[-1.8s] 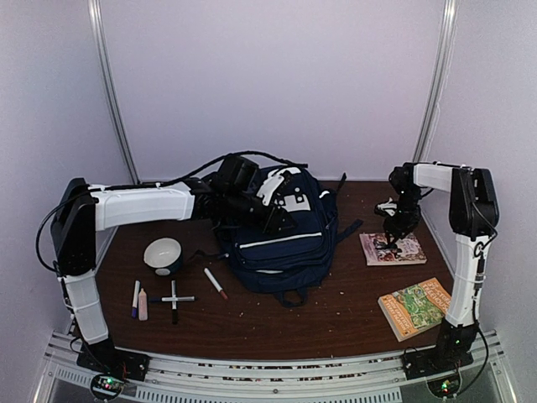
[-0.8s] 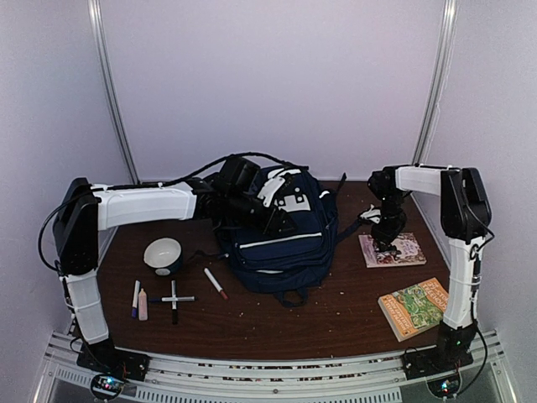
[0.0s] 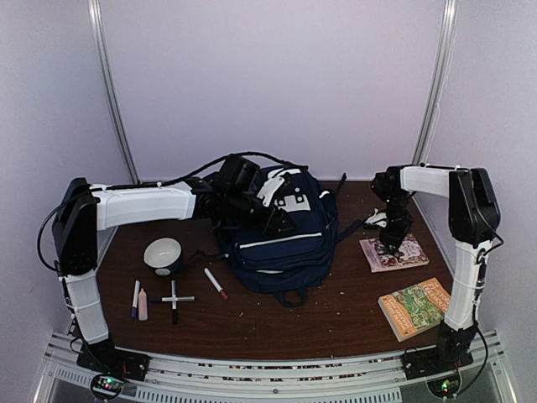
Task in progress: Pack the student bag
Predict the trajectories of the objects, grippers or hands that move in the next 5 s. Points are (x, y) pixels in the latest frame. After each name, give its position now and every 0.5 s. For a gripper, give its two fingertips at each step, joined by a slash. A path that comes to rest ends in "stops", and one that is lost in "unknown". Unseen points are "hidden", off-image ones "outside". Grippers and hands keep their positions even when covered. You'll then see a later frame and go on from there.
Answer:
pink illustrated book: (394, 253) (394, 253) (393, 254) (377, 257) (365, 262) stops
robot's left gripper: (285, 222)/(296, 229) (285, 223)/(295, 230) (284, 224)/(295, 231) (284, 224)/(295, 231) (294, 250)/(302, 258) (291, 276)/(296, 285) (277, 272)/(284, 282) (267, 265)/(275, 274) (266, 261)/(274, 270) (267, 257)/(275, 265) (268, 251)/(276, 259)
robot's right gripper: (393, 253)/(400, 242) (409, 240)/(423, 234) (408, 250)/(421, 247) (396, 252)/(408, 248) (379, 261)/(388, 251) (382, 260)/(390, 249) (356, 275)/(358, 258) (342, 287)/(340, 272) (341, 283)/(340, 276) (344, 284)/(344, 284) (350, 259)/(351, 245)

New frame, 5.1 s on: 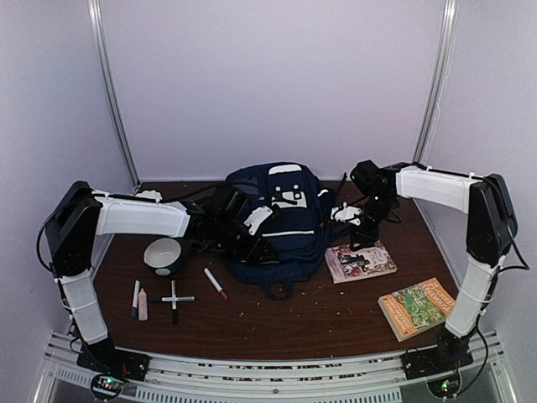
pink illustrated book: (361, 262) (361, 264) (355, 275) (340, 300) (331, 316) (330, 316) (328, 318) (326, 320) (322, 322) (311, 332) (302, 340)
robot's left gripper: (268, 249)/(276, 257) (267, 246)/(276, 254) (267, 246)/(276, 254) (261, 244)/(271, 252) (273, 269)/(279, 281) (296, 291)/(296, 302) (298, 294)/(297, 305) (291, 296)/(288, 310) (289, 311)/(285, 321) (281, 317)/(277, 327) (274, 318)/(269, 330)
robot's right gripper: (353, 250)/(354, 236) (365, 251)/(369, 239) (373, 267)/(377, 258) (364, 299)/(369, 290) (347, 300)/(356, 294) (331, 288)/(343, 287) (322, 285)/(332, 291) (321, 285)/(331, 292) (318, 290)/(327, 298) (315, 296)/(323, 306) (313, 311)/(321, 321)

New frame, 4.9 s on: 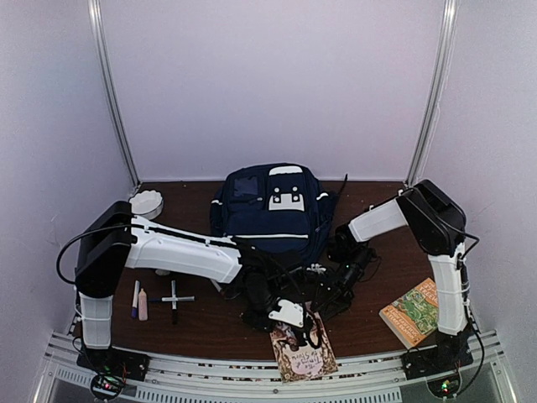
pink illustrated book: (301, 341) (309, 331) (317, 316) (326, 277) (334, 224) (333, 224) (328, 223) (321, 225) (303, 211) (302, 207) (323, 198)
robot's left gripper: (275, 318)/(269, 330) (279, 306)/(277, 319) (279, 297)/(278, 311) (273, 247)/(280, 267) (273, 189)/(292, 198) (304, 201)/(310, 201) (310, 197)/(311, 197) (304, 197)/(305, 197) (283, 186)/(283, 186) (279, 183)/(279, 183) (262, 195)/(272, 195)
robot's right gripper: (313, 311)/(321, 321) (304, 299)/(308, 309) (313, 303)/(314, 303) (329, 257)/(329, 257) (342, 211)/(342, 211) (341, 210)/(341, 210) (334, 210)/(334, 210) (331, 211)/(331, 211) (324, 234)/(326, 234) (320, 232)/(321, 232) (337, 219)/(337, 220)

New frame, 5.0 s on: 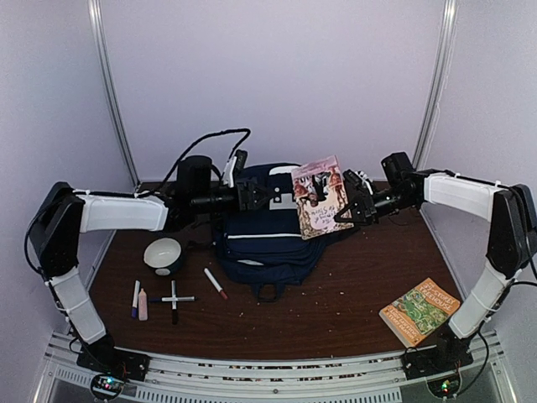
pink illustrated book: (322, 197) (335, 201) (338, 201) (339, 201) (341, 198) (344, 194) (349, 180) (353, 174) (351, 194) (331, 226) (310, 238)
navy blue backpack: (271, 225) (271, 225) (271, 225) (271, 225) (272, 224) (272, 223) (274, 222) (284, 215) (284, 213) stops
robot's left gripper: (264, 196)/(274, 194) (260, 231)/(266, 244) (252, 258)/(253, 269) (256, 250)/(258, 263) (259, 249)/(259, 261) (258, 252)/(258, 263) (266, 236)/(266, 237) (282, 179)/(283, 179) (285, 175)/(286, 176) (283, 169)/(283, 170) (280, 173)/(280, 174)
robot's right gripper: (335, 220)/(335, 220) (349, 223)/(350, 223) (350, 224)/(351, 225) (351, 225)/(351, 225) (352, 222)/(352, 223) (352, 222)/(353, 222) (360, 203)/(361, 203) (365, 196)/(365, 197) (363, 219)/(363, 220) (352, 256)/(352, 257) (323, 246)/(323, 247)

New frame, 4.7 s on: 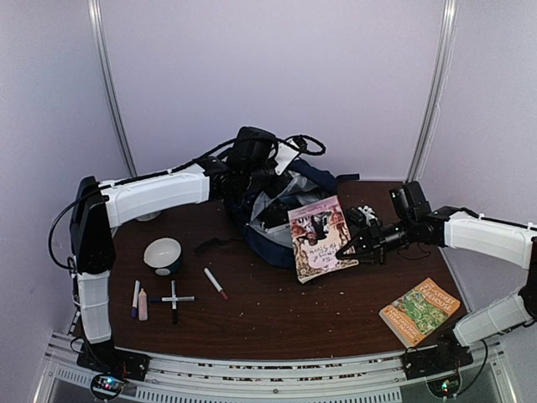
pink illustrated book: (322, 238) (302, 238) (282, 238) (271, 234) (270, 235) (270, 236) (271, 231) (272, 225) (272, 219) stops
navy blue backpack: (282, 210) (280, 213) (278, 215) (277, 218) stops
robot's left gripper: (284, 171)/(284, 171) (278, 171)/(278, 171) (268, 170)/(269, 171) (265, 176)/(265, 177) (261, 176)/(262, 177) (261, 176)/(262, 177) (262, 177)/(263, 177) (264, 178)/(264, 178) (264, 182)/(264, 182) stops
robot's right gripper: (337, 256)/(337, 257) (313, 258)/(314, 259) (297, 253)/(298, 254) (280, 245)/(280, 246) (274, 242)/(274, 243) (282, 252)/(283, 253) (283, 245)/(284, 246) (280, 225)/(285, 231) (290, 233)/(301, 242) (300, 253)/(300, 253) (293, 237)/(293, 236)

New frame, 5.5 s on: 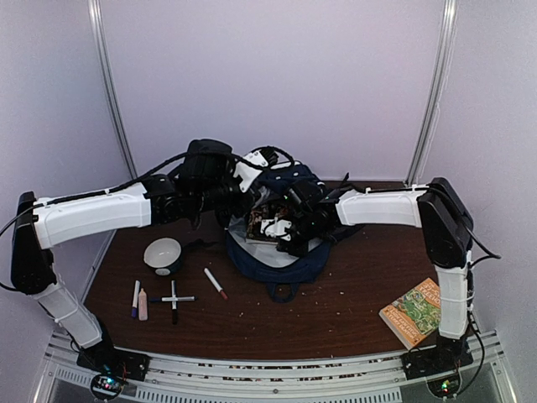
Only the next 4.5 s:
orange and green book: (420, 312) (420, 312) (420, 312) (420, 312) (420, 312) (420, 312) (403, 301) (381, 286) (362, 284) (359, 284)
robot's left gripper: (260, 184)/(261, 185) (259, 186)/(259, 187) (258, 187)/(258, 188) (262, 192)/(263, 192) (274, 222)/(274, 223) (277, 233)/(277, 234) (275, 234)/(279, 239) (269, 226)/(279, 239) (258, 208)/(272, 223) (291, 215)/(306, 227)
robot's right gripper: (280, 249)/(280, 249) (284, 234)/(284, 233) (284, 227)/(285, 227) (318, 259)/(320, 250) (395, 269)/(400, 257) (437, 322)/(435, 297) (442, 320)/(436, 294) (408, 281)/(406, 257) (380, 267)/(382, 243) (385, 224)/(399, 207)

